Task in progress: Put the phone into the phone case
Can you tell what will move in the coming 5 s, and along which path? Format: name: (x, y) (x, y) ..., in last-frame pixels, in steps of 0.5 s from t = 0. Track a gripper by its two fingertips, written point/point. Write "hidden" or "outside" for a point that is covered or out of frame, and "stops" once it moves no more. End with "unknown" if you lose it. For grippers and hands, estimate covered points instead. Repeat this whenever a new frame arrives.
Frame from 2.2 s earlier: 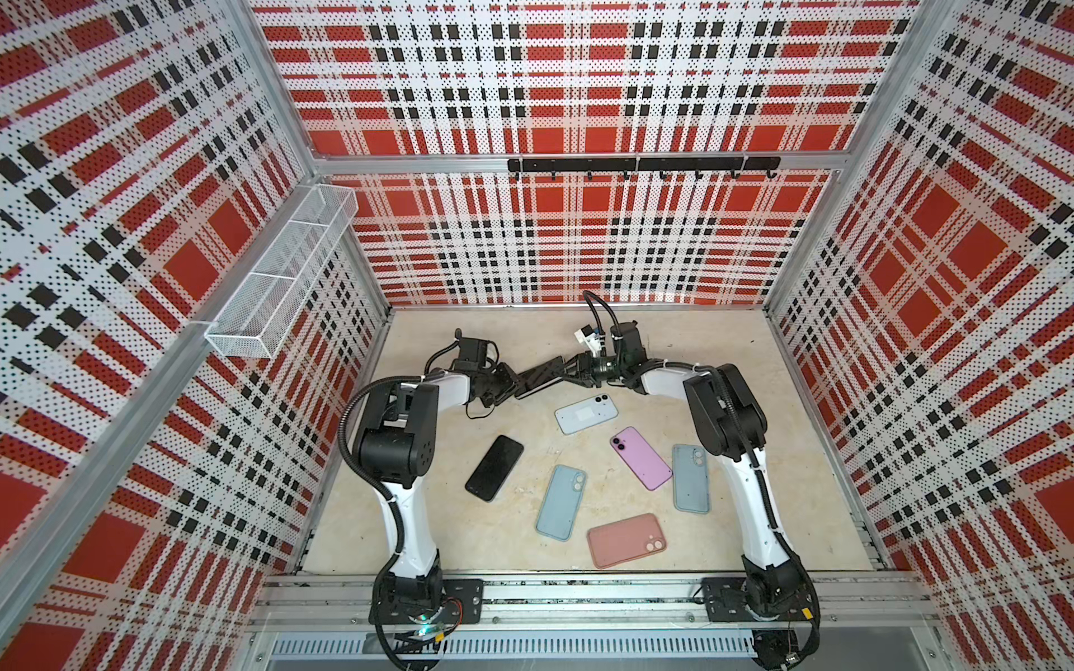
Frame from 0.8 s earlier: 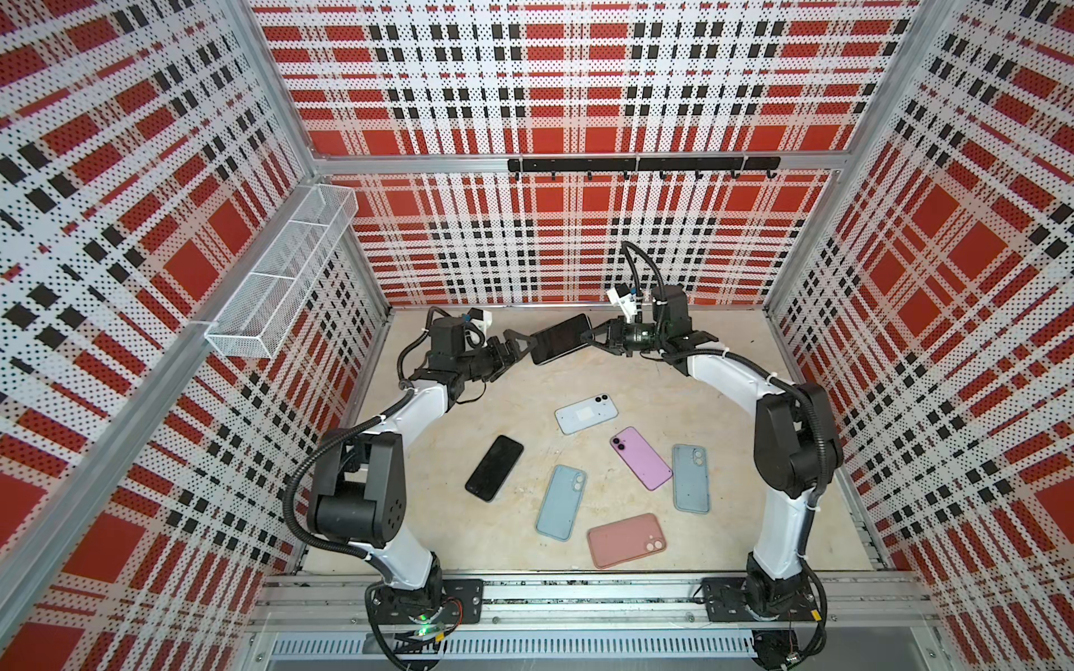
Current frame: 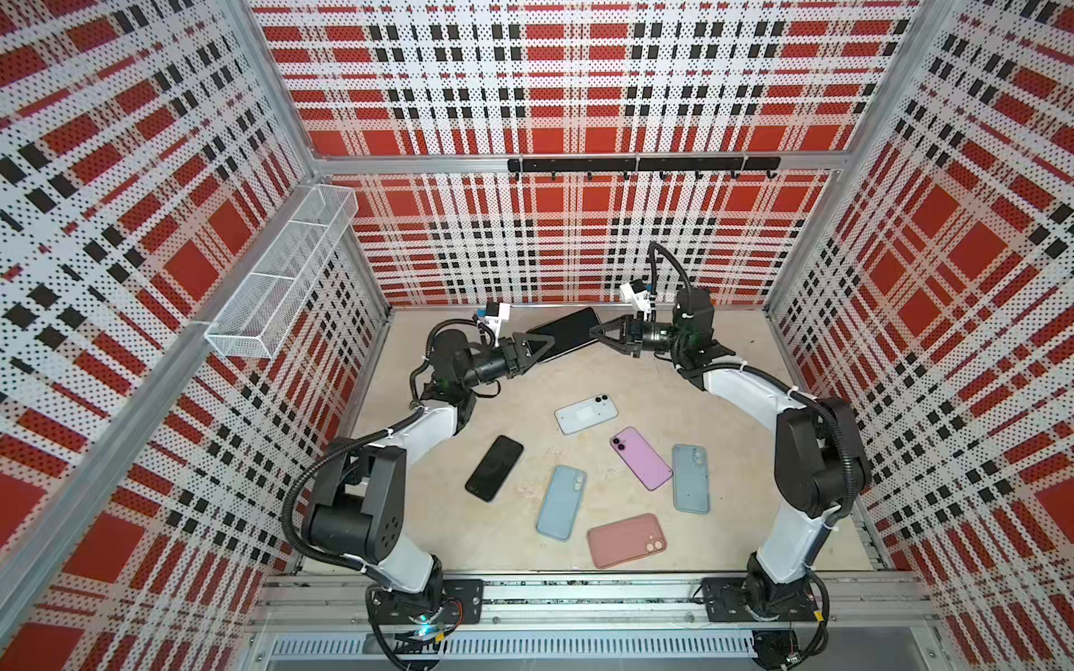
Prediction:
robot's left gripper: (551, 347)/(554, 341) (555, 354)/(557, 349) (557, 357)/(557, 355) (558, 356)/(558, 355) (563, 362)/(564, 362) (564, 365)/(565, 364) (564, 362)/(565, 361) (564, 359)/(565, 359) (564, 345)/(564, 344) stops

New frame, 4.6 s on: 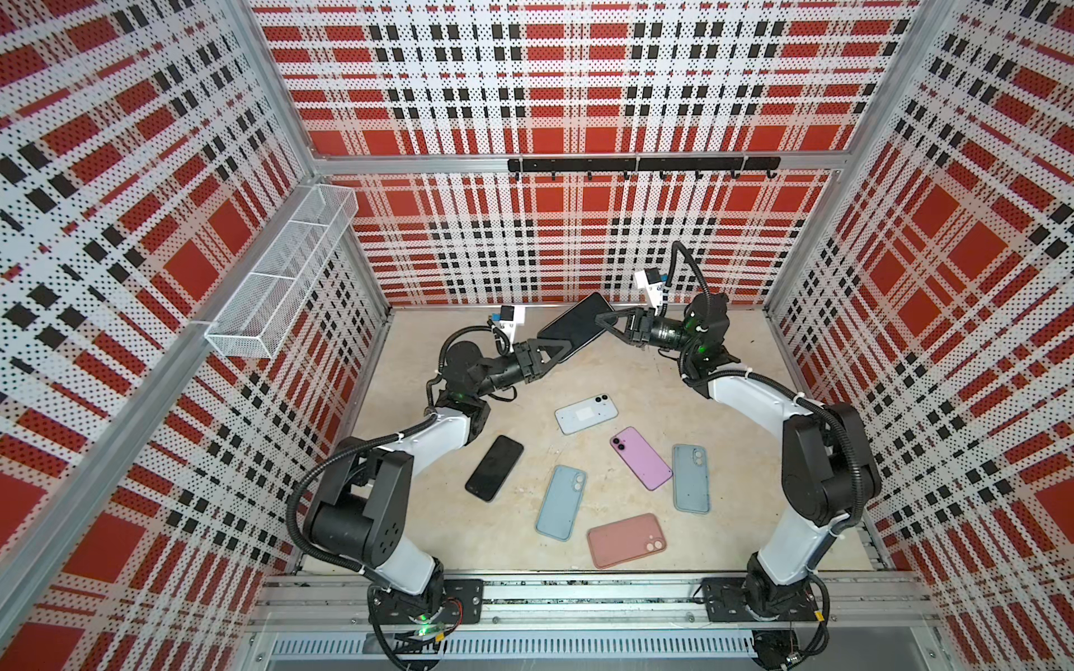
black phone in dark case: (576, 327) (579, 320) (583, 317) (581, 332) (575, 357) (577, 354) (574, 362) (572, 368) (572, 373) (578, 385) (582, 393)
robot's left gripper: (569, 349)/(570, 345) (568, 351)/(568, 350) (544, 342)/(547, 338) (528, 317)/(543, 317) (572, 345)/(589, 356) (550, 348)/(571, 364) (566, 362)/(580, 369) (574, 373)/(577, 374) (574, 378)/(576, 379) (579, 388)/(581, 389) (585, 401)/(586, 403)
robot's right gripper: (598, 317)/(598, 318) (602, 313)/(602, 314) (604, 311)/(604, 312) (601, 319)/(601, 320) (589, 348)/(589, 348) (590, 341)/(589, 341) (590, 345)/(588, 346) (587, 350)/(586, 349) (589, 349)/(589, 346) (580, 345)/(578, 338) (589, 349)/(589, 341)

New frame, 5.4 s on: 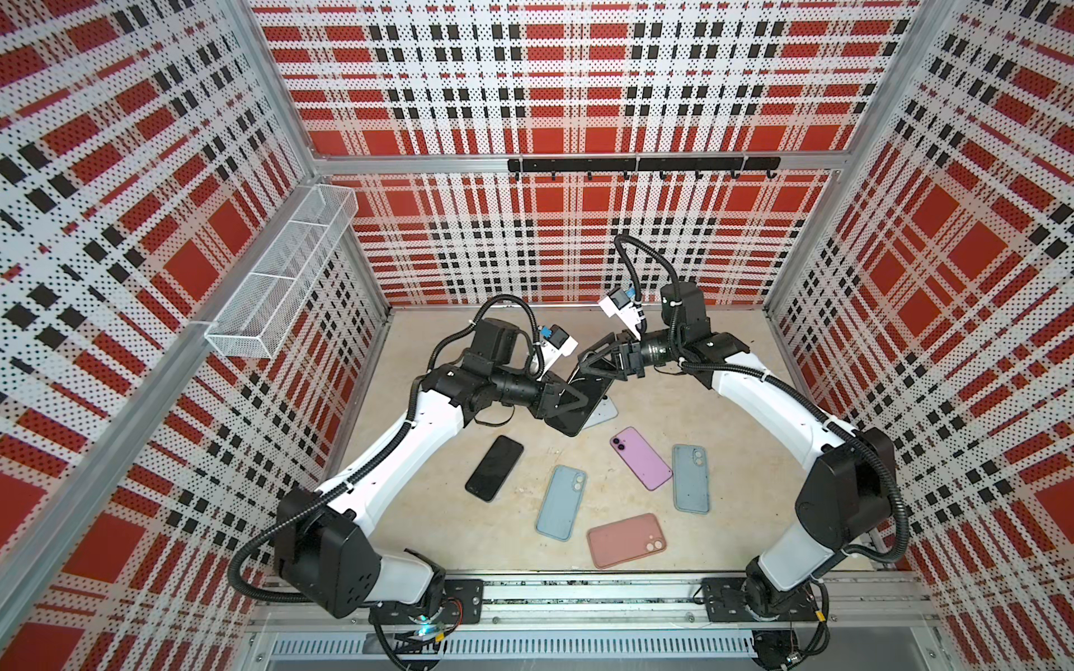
black phone in dark case: (582, 394) (584, 399) (579, 379) (573, 351) (574, 329) (581, 332) (580, 333) (566, 325) (547, 345) (526, 371) (523, 377)
robot's left gripper: (584, 400)/(586, 401) (586, 403)/(588, 404) (582, 383)/(584, 384) (575, 355)/(577, 356) (580, 332)/(582, 332) (589, 336)/(590, 336) (584, 337)/(588, 337) (498, 344)/(525, 342) (443, 370)/(481, 360) (451, 376)/(487, 365) (451, 377)/(486, 364)
robot's right gripper: (582, 369)/(580, 361) (583, 365)/(583, 364) (594, 346)/(596, 338) (610, 331)/(615, 325) (594, 333)/(596, 328) (587, 319)/(588, 317) (585, 319)/(585, 319) (578, 309)/(579, 309) (523, 355)/(525, 355) (521, 363)/(523, 364) (527, 364)/(533, 367)

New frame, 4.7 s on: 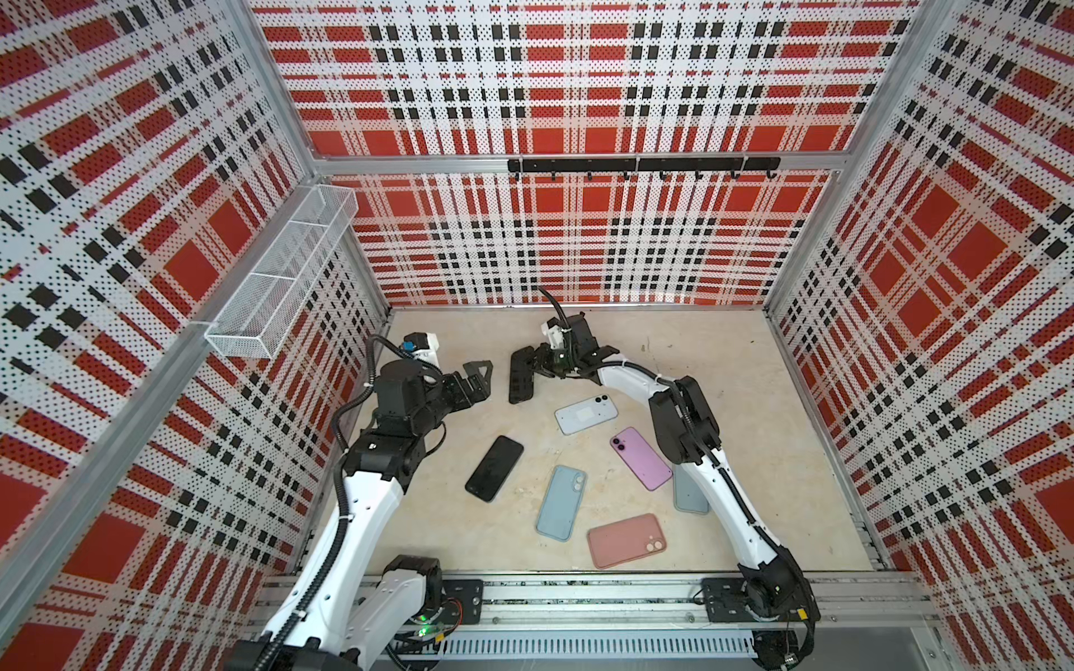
robot's left gripper: (452, 376)/(488, 365) (445, 378)/(481, 364) (430, 374)/(467, 359) (482, 345)/(521, 345) (555, 403)/(594, 396) (590, 421)/(628, 404) (616, 474)/(653, 453) (626, 469)/(657, 450) (622, 468)/(652, 452) stops
robot's right gripper: (522, 363)/(525, 365) (531, 365)/(540, 369) (555, 327)/(572, 330) (618, 325)/(645, 325) (707, 382)/(741, 393) (720, 402)/(757, 418) (729, 395)/(772, 416) (728, 401)/(770, 421) (728, 398)/(770, 419) stops

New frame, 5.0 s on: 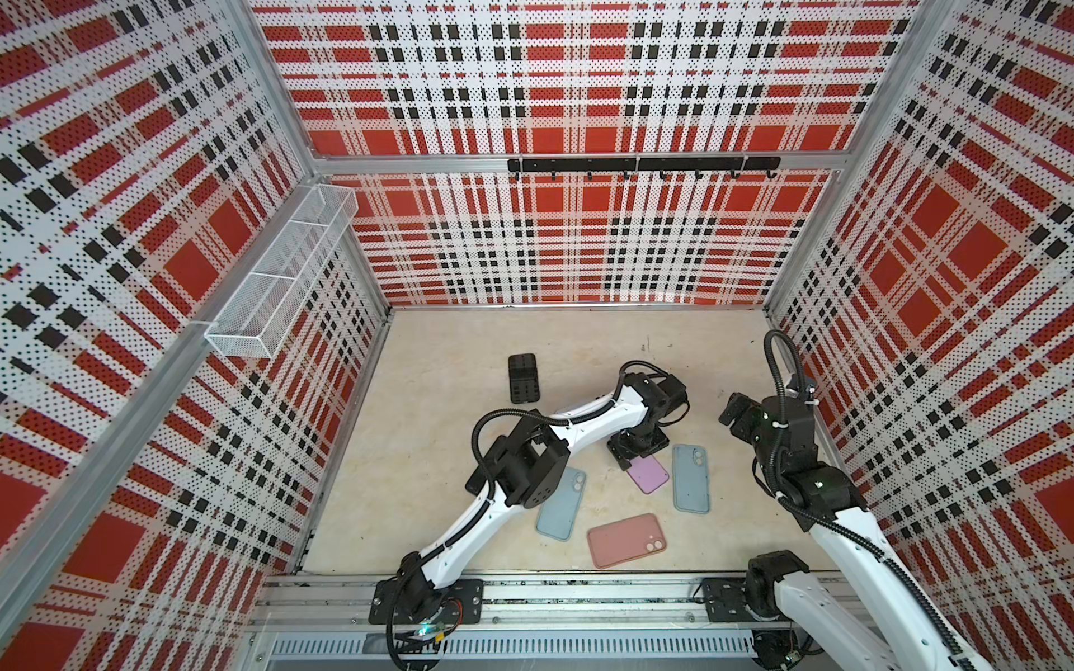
purple phone: (639, 461) (633, 455) (656, 431) (656, 431) (656, 431) (656, 431) (654, 430) (635, 419) (626, 408) stops
robot's left gripper: (623, 467)/(648, 453) (617, 456)/(643, 443) (599, 421)/(625, 410) (602, 388)/(642, 397) (629, 433)/(665, 454) (634, 436)/(667, 455) (636, 436)/(663, 450) (625, 429)/(651, 442) (603, 407)/(629, 415) stops
robot's right gripper: (736, 396)/(778, 417) (729, 398)/(771, 418) (712, 384)/(756, 396) (720, 385)/(759, 405) (732, 389)/(769, 414) (731, 383)/(767, 408) (731, 382)/(767, 407) (732, 382)/(767, 406) (726, 378)/(760, 401) (708, 380)/(736, 403) (652, 389)/(666, 416)

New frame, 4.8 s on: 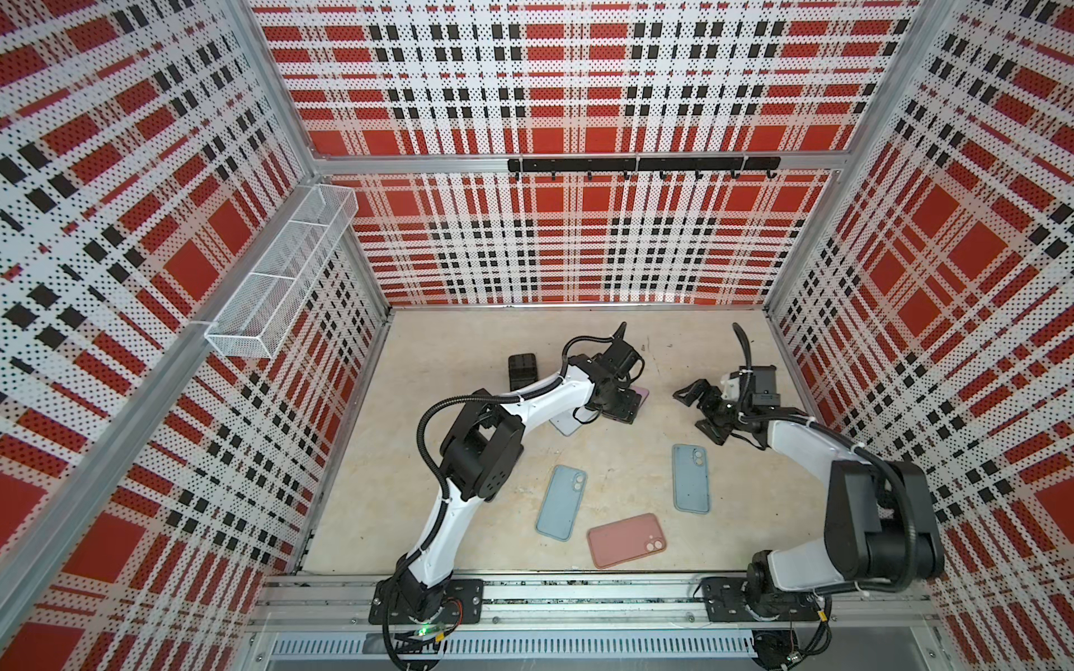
purple phone: (629, 401) (629, 401) (629, 401) (633, 397) (653, 354) (663, 376) (664, 374) (665, 372) (663, 378) (617, 350) (603, 351)
robot's left gripper: (609, 406)/(635, 415) (611, 406)/(637, 414) (613, 408)/(639, 416) (608, 401)/(638, 410) (587, 356)/(620, 388) (631, 377)/(645, 413) (640, 374)/(660, 408) (650, 385)/(657, 397) (650, 387)/(652, 390) (613, 362)/(615, 365) (586, 364)/(588, 364)
robot's right gripper: (675, 395)/(696, 422) (642, 387)/(648, 410) (639, 397)/(640, 402) (642, 394)/(643, 395) (663, 340)/(664, 341) (671, 363)/(672, 364) (670, 361)/(671, 362) (672, 361)/(673, 362) (673, 363)/(675, 366) (673, 336)/(693, 346) (661, 353)/(672, 354)

